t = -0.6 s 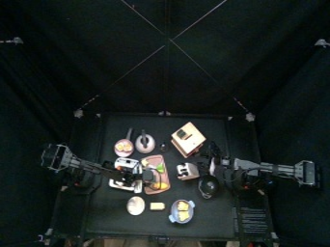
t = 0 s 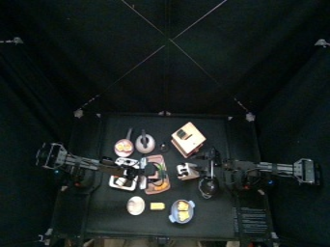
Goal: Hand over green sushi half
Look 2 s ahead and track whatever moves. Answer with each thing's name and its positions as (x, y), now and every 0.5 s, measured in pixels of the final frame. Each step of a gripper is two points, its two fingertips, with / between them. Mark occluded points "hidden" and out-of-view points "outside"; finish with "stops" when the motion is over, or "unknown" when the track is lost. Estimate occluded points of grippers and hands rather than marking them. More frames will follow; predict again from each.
green sushi half: (189, 168) (177, 170) (176, 170) (178, 170) (179, 170)
robot's left gripper: (162, 168)/(162, 180) (170, 164)/(170, 175) (176, 162)/(176, 173) stops
robot's right gripper: (191, 169)/(192, 158) (188, 172)/(187, 160) (185, 174)/(184, 161) stops

